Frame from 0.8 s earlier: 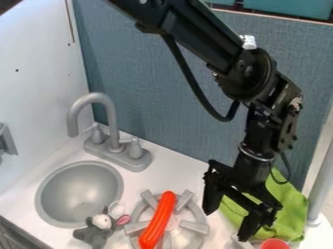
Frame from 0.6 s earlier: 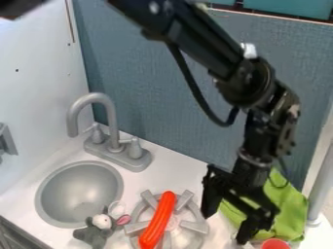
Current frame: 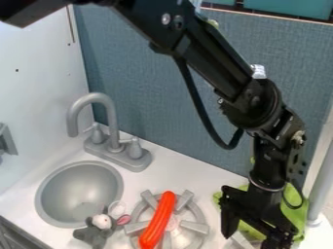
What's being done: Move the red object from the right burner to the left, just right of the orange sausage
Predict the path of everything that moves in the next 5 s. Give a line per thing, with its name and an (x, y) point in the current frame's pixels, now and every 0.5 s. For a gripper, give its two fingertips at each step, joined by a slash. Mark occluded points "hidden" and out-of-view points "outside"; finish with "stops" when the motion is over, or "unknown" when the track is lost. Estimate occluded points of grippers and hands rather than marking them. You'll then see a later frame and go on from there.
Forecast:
red cup: hidden (275, 247) (275, 247) (275, 247) (270, 247) (268, 247) (234, 247) (210, 245) (206, 245) (204, 245) (202, 246)
robot gripper: (227, 237)/(263, 247) (239, 241)/(276, 247) (236, 238)/(271, 247) (235, 242)/(263, 247) (246, 247)/(255, 247) (243, 247)/(252, 247) (211, 247)/(220, 247) (190, 246)/(198, 247) (183, 242)/(196, 247) (178, 238)/(196, 247) (172, 233)/(197, 247)

